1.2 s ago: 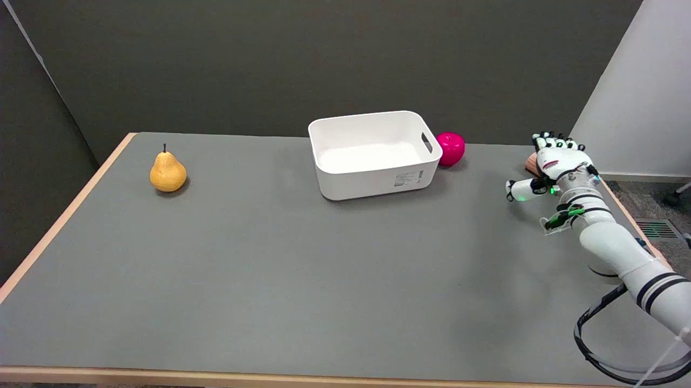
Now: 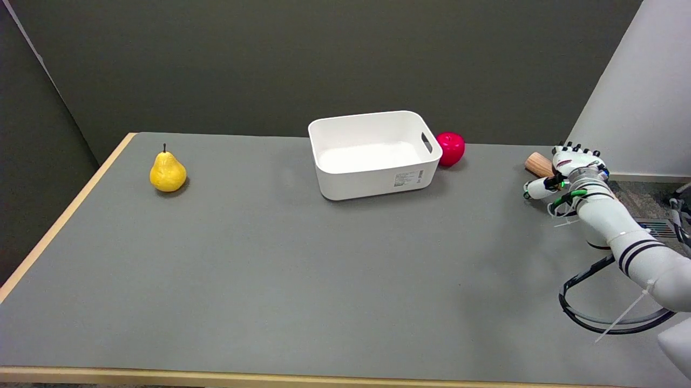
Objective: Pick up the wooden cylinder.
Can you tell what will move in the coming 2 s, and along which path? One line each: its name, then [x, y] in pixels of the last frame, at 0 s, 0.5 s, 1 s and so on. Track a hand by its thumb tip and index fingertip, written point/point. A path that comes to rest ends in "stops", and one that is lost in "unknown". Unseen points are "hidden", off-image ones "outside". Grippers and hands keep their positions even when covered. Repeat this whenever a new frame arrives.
wooden cylinder: [547, 169] [545, 171] [541, 174] [533, 152] [529, 139]
white robot hand: [526, 196]/[555, 151] [528, 195]/[551, 155] [530, 193]/[546, 158] [525, 174]/[538, 136] [523, 163]/[533, 122]

